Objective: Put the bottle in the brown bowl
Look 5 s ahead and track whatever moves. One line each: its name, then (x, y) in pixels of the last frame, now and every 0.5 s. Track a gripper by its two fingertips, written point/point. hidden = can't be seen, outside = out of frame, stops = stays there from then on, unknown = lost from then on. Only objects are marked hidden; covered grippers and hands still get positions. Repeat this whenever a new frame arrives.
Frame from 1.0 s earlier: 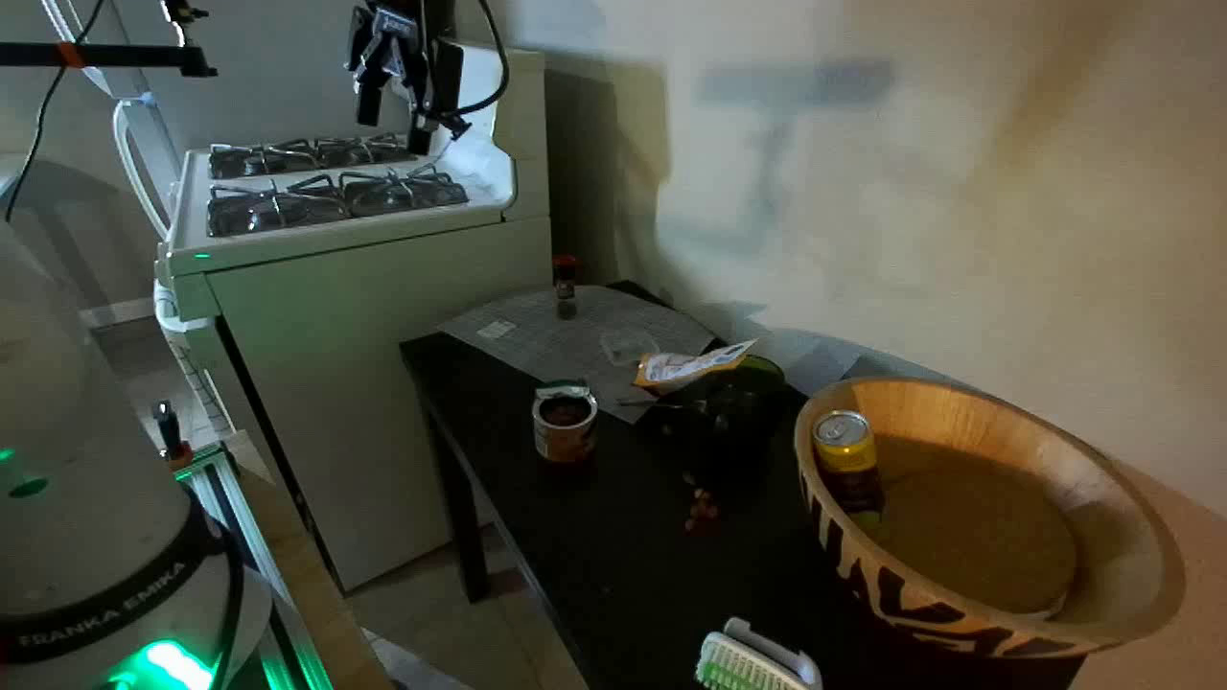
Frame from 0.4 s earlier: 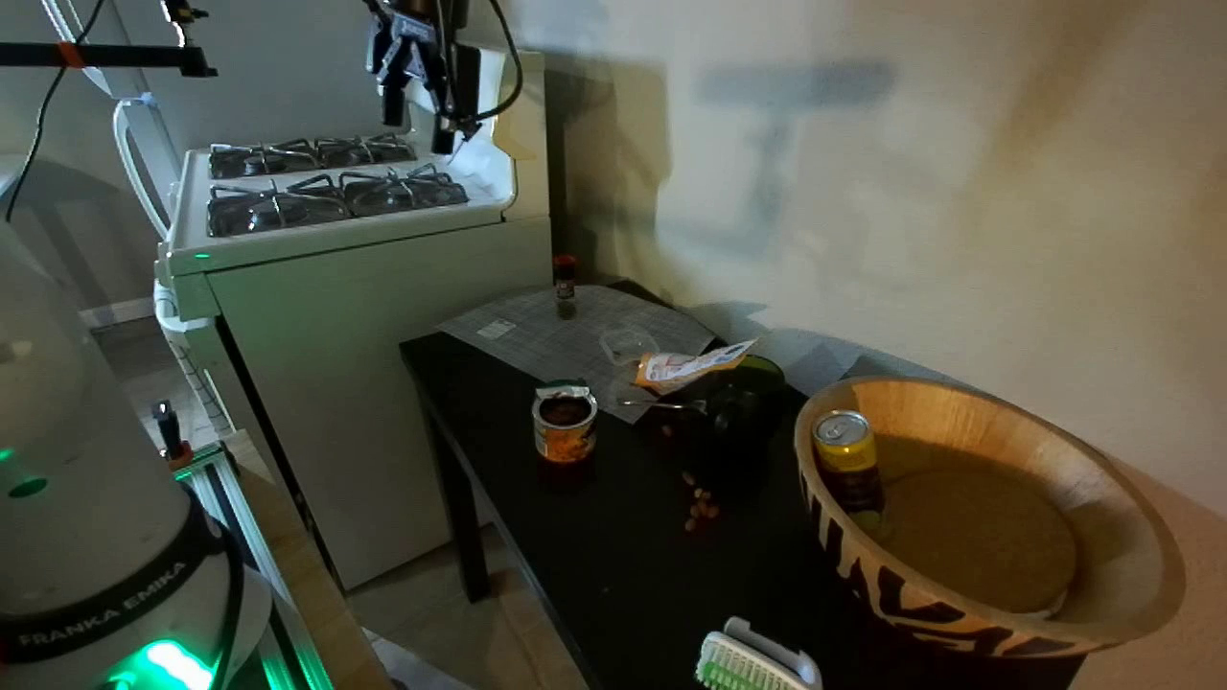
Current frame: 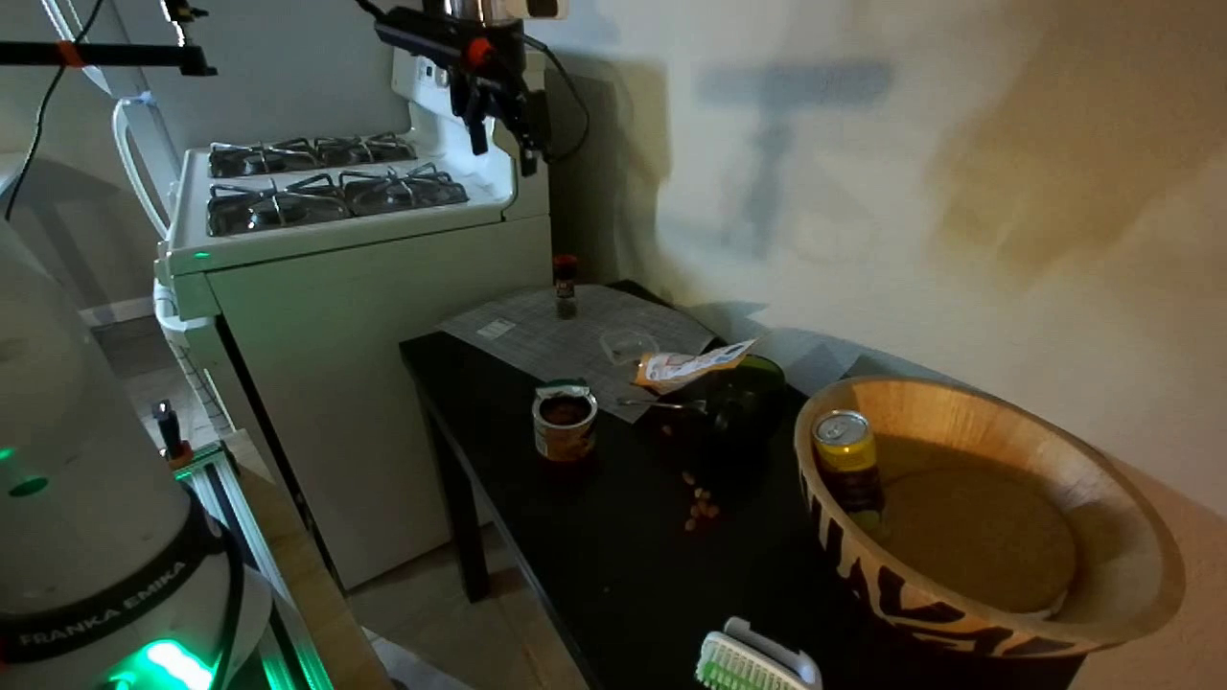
spice bottle with red cap: (566, 286) (566, 286) (566, 286) (566, 286) (566, 286) (566, 282) (571, 261) (646, 221) (722, 207) (789, 218) (941, 313)
gripper: (529, 173)/(483, 154) (581, 247)/(539, 235) (586, 253)/(545, 239) (577, 262)/(543, 246) (587, 271)/(556, 257) (584, 276)/(566, 268) (584, 256)/(569, 250) (661, 188)/(645, 187) (762, 184)/(742, 180) (817, 193)/(794, 189) (1004, 267)/(976, 254)

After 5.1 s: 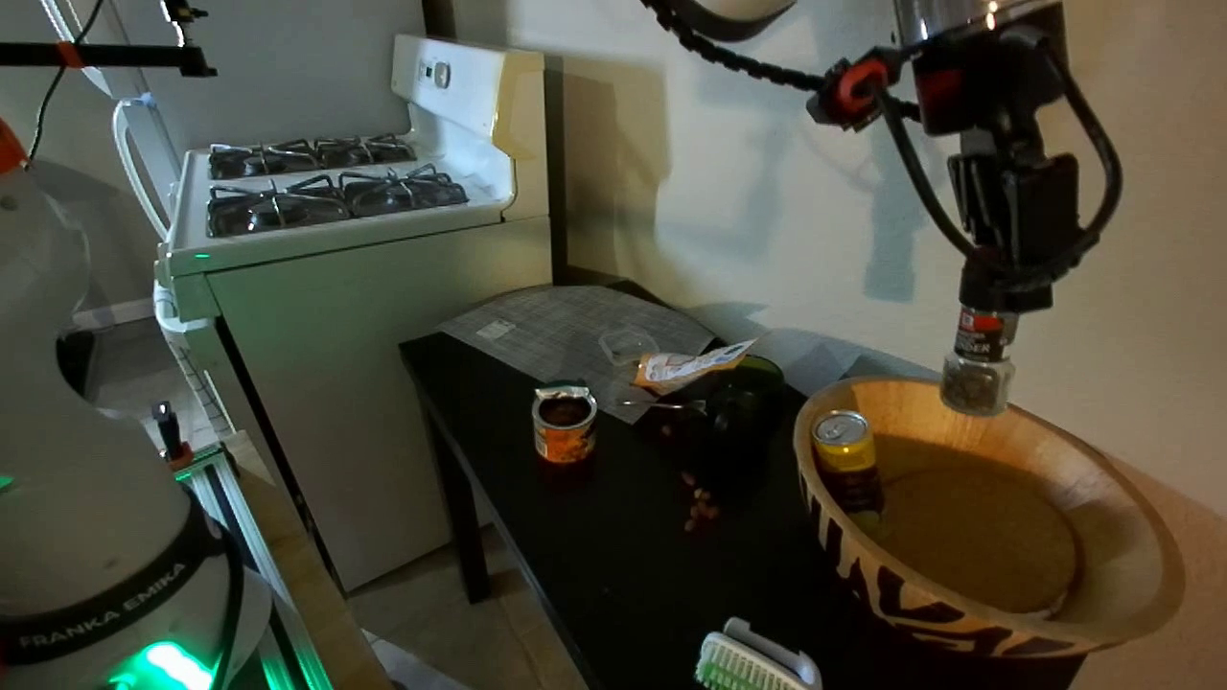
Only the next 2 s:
spice bottle with red cap: (984, 339) (983, 427) (982, 516) (939, 523) (897, 530)
gripper: (1038, 311)/(1012, 293) (1050, 459)/(1032, 431) (1023, 513)/(1007, 486) (1058, 452)/(1019, 410) (953, 367)/(883, 338)

